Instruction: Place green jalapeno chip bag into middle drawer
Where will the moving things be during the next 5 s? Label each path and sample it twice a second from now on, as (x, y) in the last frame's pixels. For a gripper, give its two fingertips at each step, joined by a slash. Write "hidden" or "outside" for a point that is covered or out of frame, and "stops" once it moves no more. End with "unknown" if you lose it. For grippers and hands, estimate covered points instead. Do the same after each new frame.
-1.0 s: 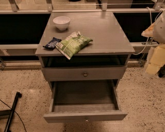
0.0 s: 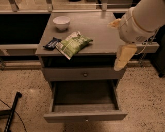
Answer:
green jalapeno chip bag: (74, 45) (74, 45) (74, 45) (74, 45) (74, 45) (72, 43) (72, 42) (83, 45) (94, 53) (93, 70) (91, 85)
robot gripper: (108, 25)/(116, 70) (100, 19)/(111, 63) (84, 18)/(98, 55) (75, 22)/(89, 50) (72, 30)/(82, 50) (74, 37)/(78, 46) (76, 39)/(78, 44) (85, 38)/(87, 42) (97, 45)/(99, 49) (96, 64)/(97, 68) (93, 79)/(93, 82)

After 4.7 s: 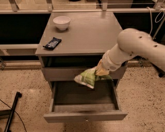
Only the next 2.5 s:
green jalapeno chip bag: (93, 77) (90, 90) (88, 95) (87, 94) (90, 97) (93, 102)
robot gripper: (95, 70)/(95, 74) (92, 84)/(92, 86) (90, 89)/(90, 92) (90, 89)/(89, 92) (94, 86)/(89, 94) (97, 84)/(88, 98)

